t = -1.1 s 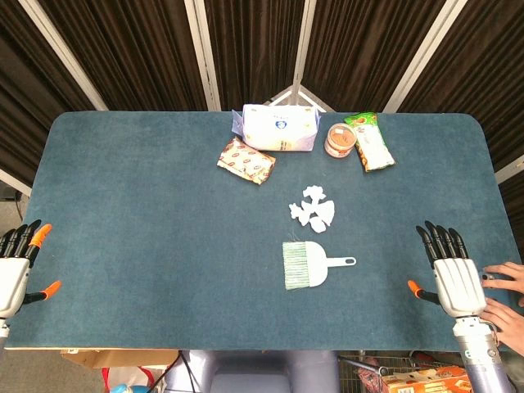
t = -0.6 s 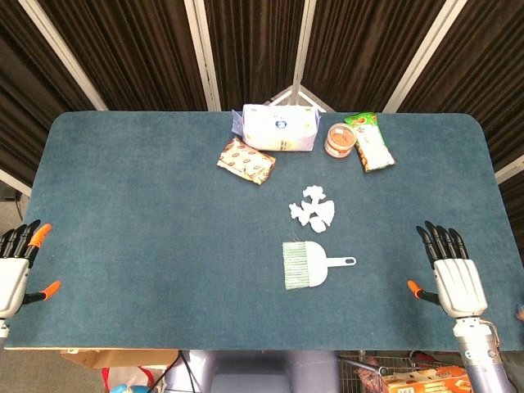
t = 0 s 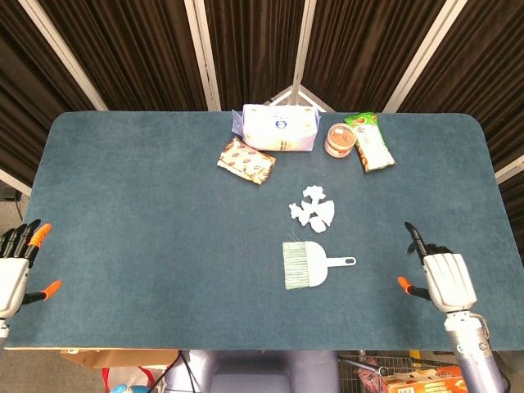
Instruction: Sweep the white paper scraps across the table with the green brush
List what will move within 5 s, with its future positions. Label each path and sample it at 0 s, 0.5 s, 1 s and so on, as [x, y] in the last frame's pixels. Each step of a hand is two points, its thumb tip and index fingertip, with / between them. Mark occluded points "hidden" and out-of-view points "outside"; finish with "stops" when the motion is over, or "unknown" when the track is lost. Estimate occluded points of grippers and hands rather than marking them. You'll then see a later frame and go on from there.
green hand brush: [311, 264] [311, 264] [311, 264] [311, 264] [311, 264] [309, 262] [311, 254] [314, 237] [301, 219] [310, 210] [352, 189]
white paper scrap: [314, 193] [314, 193] [314, 193] [314, 193] [314, 193] [314, 193] [314, 193] [314, 193] [314, 193] [314, 193] [329, 186]
white paper scrap: [298, 213] [298, 213] [298, 213] [298, 213] [298, 213] [298, 213] [298, 213] [298, 213] hidden hidden [331, 210]
white paper scrap: [309, 208] [309, 208] [309, 208] [309, 208] [309, 208] [309, 208] [309, 208] [309, 208] hidden hidden [327, 201]
white paper scrap: [326, 211] [326, 211] [326, 211] [326, 211] [326, 211] [326, 211] [326, 211] [326, 211] [326, 211] [326, 211] [335, 205]
right robot hand: [399, 278]/[406, 223] [369, 281]/[368, 248] [348, 277]/[347, 257] [344, 269]/[344, 253] [342, 269]/[341, 254] [340, 265]/[338, 252] [343, 253]/[341, 240] [347, 234]/[345, 222] [333, 217]/[331, 205] [337, 207]/[334, 194] [380, 189]/[379, 174]

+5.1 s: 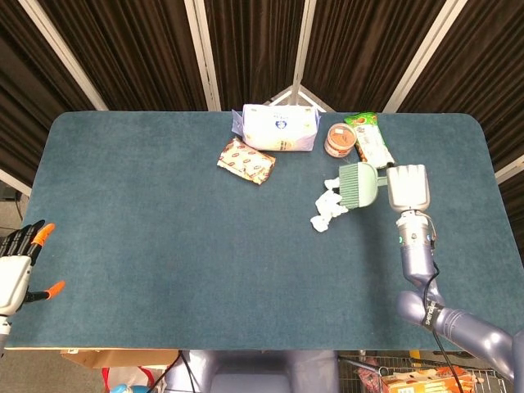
green hand brush: [362, 184] [319, 194] [305, 211] [335, 203] [364, 180] [329, 187] [312, 202] [337, 197] [365, 187] [336, 219] [311, 250]
white paper scrap: [333, 184] [317, 182] [312, 182] [312, 182] [312, 182] [312, 182] [312, 182] [318, 178] [330, 170] stops
white paper scrap: [331, 210] [312, 220] hidden hidden [309, 218] [309, 218] [309, 217] [323, 207] [351, 187] stops
white paper scrap: [327, 201] hidden [315, 196] [315, 196] [315, 197] [314, 197] hidden hidden [355, 173] stops
white paper scrap: [337, 204] [328, 208] [326, 210] [327, 209] [328, 208] [328, 210] hidden hidden [358, 185] stops
white paper scrap: [319, 223] [319, 223] hidden hidden [344, 209] [359, 205] hidden hidden [362, 202] stops
right robot hand: [391, 185]/[390, 170] [351, 190]/[347, 175] [331, 205]/[327, 190] [359, 196]/[357, 181] [390, 177]/[389, 161] [354, 182]/[350, 167] [335, 197]/[332, 181] [357, 193]/[356, 177] [388, 183]/[386, 167] [370, 213]/[366, 196] [344, 246]/[339, 230]

